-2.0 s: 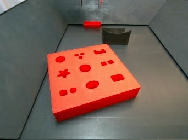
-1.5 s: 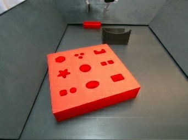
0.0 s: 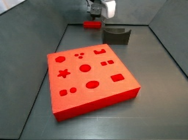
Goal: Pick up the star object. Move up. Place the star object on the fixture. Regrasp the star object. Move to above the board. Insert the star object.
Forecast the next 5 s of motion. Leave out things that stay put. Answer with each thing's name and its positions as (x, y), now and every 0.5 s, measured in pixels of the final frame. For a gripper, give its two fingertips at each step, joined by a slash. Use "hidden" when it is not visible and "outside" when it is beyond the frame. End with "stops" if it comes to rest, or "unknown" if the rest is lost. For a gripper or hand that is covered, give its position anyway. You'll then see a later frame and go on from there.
red star peg: (92, 25) (92, 25) (92, 25) (93, 26) (93, 26) (93, 24) (93, 18) (93, 9) (93, 1) (96, 0) (103, 0)
gripper: (103, 27)/(94, 21) (104, 30)/(97, 24) (100, 31)/(94, 24) (97, 29)/(94, 26) (96, 28)/(94, 25) (96, 28)/(94, 25) (97, 20)/(94, 17) (98, 12)/(95, 10) (98, 2)/outside outside outside

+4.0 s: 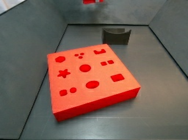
red star peg: (93, 1) (96, 0) (103, 0) (113, 1) (118, 1) (118, 1) (117, 5) (116, 15) (116, 26) (116, 28) (116, 30)
gripper: (98, 2)/outside outside outside (121, 0)/(112, 0) (125, 2)/(116, 3) (122, 2)/(113, 2) (121, 5)/(113, 4) (120, 20)/(112, 20) (119, 32)/(112, 31) (124, 33)/(108, 33) (127, 23)/(109, 22)

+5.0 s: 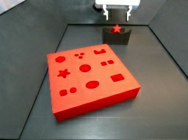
gripper: (127, 23)/(109, 22) (130, 10)/(111, 9) (134, 1)/outside (134, 2)/outside (133, 1)/outside outside outside outside (128, 7)/(108, 6) (125, 21)/(107, 21) (124, 31)/(107, 31)

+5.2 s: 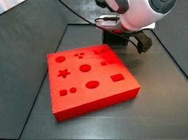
red star peg: (116, 30) (114, 20) hidden hidden hidden hidden hidden hidden (70, 12) (60, 34) (62, 45)
gripper: (121, 31)/(111, 31) (119, 21)/(111, 21) (117, 2)/(109, 2) outside outside outside outside outside outside (70, 32)/(56, 30) (71, 43)/(58, 41)

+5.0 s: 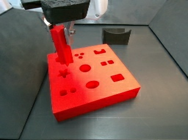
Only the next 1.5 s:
red star peg: (62, 45) (61, 51) (61, 57) (60, 63)
gripper: (71, 43)/(58, 41) (71, 54)/(58, 51) (67, 58)/(55, 55) (67, 60)/(55, 57)

